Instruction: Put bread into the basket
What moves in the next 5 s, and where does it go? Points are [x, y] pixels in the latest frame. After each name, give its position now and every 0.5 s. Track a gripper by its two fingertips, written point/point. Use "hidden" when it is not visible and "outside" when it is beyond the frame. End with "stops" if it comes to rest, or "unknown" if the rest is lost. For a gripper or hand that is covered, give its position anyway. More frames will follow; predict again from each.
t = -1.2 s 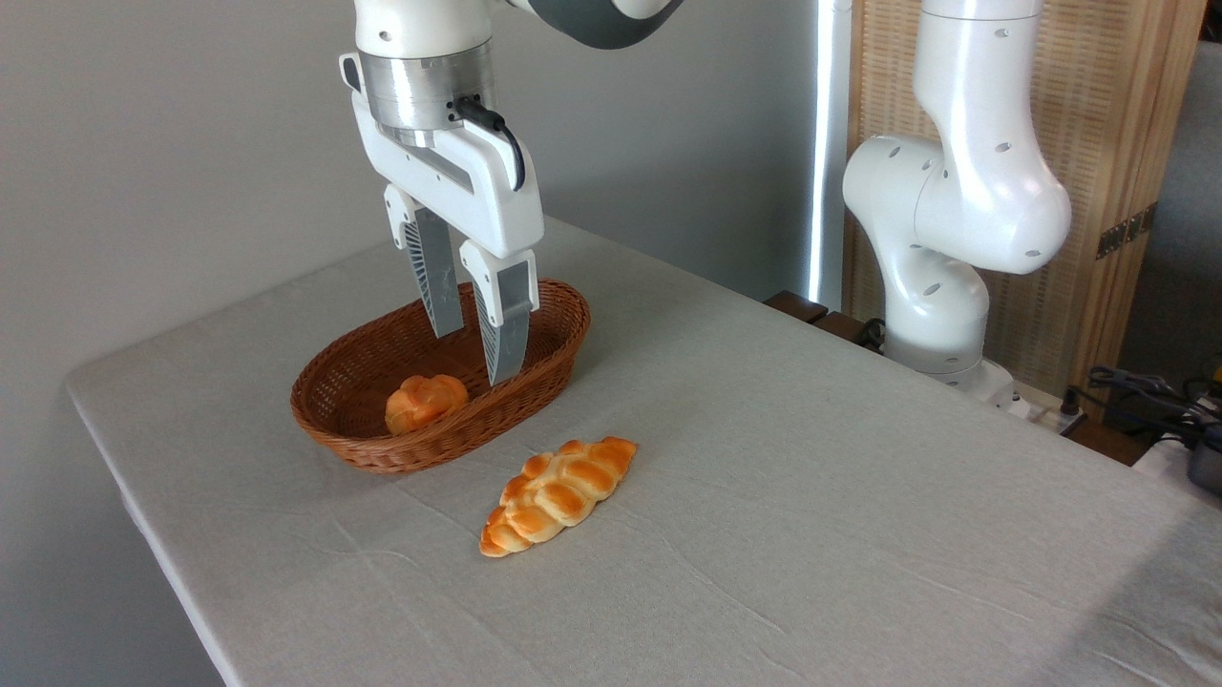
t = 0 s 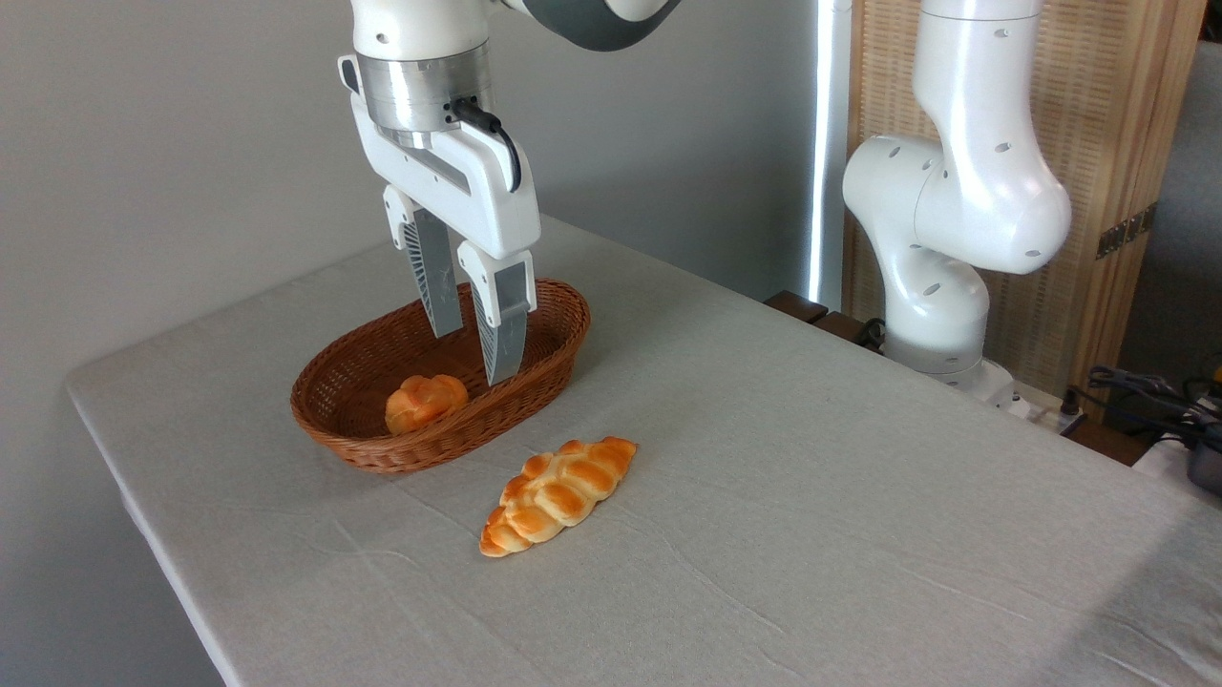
robot gripper: [451, 334]/[502, 380] [449, 334]/[502, 382] [449, 338]/[502, 385] [447, 338]/[498, 385] [462, 351]/[516, 398] [513, 391]/[569, 437] [533, 442]/[591, 487] [536, 466]/[593, 515] [537, 473]/[581, 512] [538, 475]/[568, 503] [533, 472]/[562, 498]

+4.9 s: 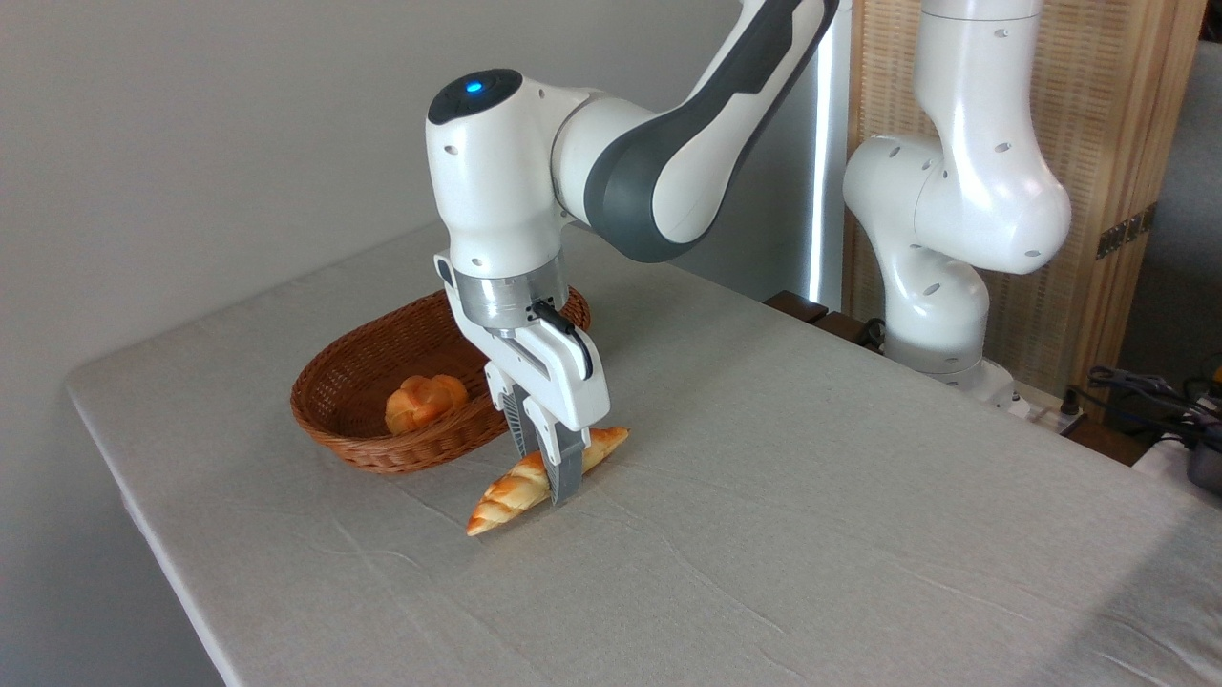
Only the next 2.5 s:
long braided bread: [544, 479] [531, 466] [497, 388] [463, 310] [452, 314] [451, 339]
robot gripper: [537, 475]/[565, 502] [519, 460]/[548, 485] [488, 383]/[512, 405] [457, 305]/[477, 325] [444, 306]/[466, 328] [432, 309]/[464, 347]

